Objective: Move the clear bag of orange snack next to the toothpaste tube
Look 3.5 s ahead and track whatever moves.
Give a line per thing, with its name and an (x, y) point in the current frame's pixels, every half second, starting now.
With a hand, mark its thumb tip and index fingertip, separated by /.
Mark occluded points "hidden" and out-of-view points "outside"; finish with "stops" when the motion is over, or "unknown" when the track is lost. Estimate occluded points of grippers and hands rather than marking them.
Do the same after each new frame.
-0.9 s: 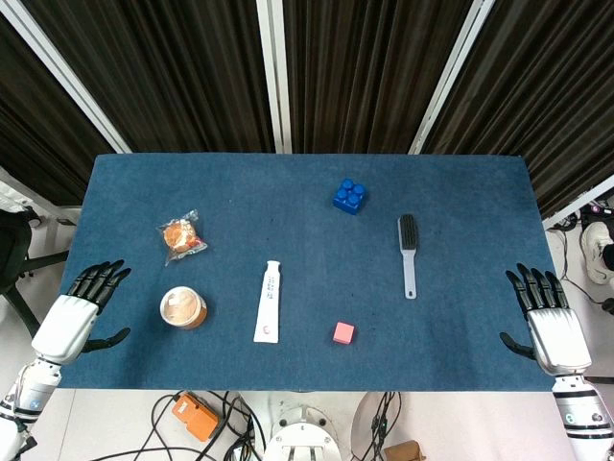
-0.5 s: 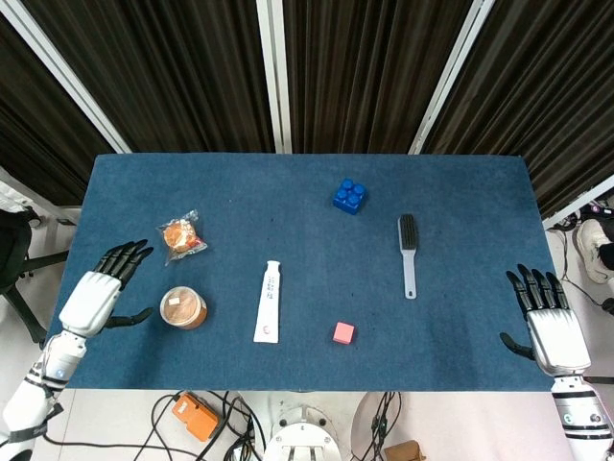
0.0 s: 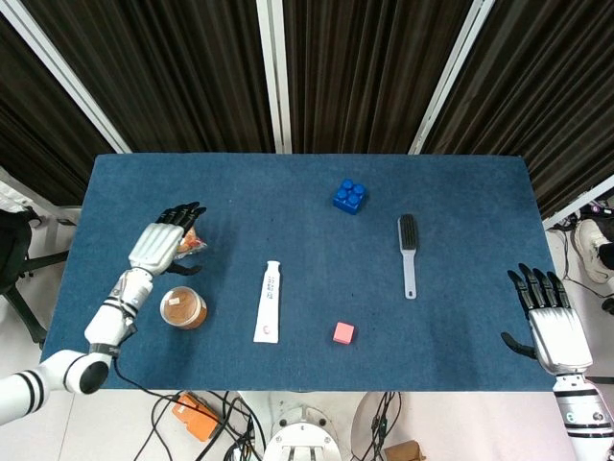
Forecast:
clear bag of orange snack: (181, 237) (180, 237) (171, 238) (218, 227) (273, 237) (288, 244) stops
left robot hand: (201, 268)/(205, 208) (203, 259)/(207, 217) (187, 245)/(192, 226) (236, 225)/(240, 211) (289, 238)/(296, 217) (302, 252)/(316, 208) (275, 272)/(293, 214) (166, 305)/(162, 239)
right robot hand: (502, 334)/(508, 271) (503, 337)/(509, 274) (503, 339)/(509, 275) (502, 339)/(509, 275) (509, 339)/(518, 274) (511, 340)/(522, 274) (506, 342)/(512, 277) (498, 344)/(501, 280)

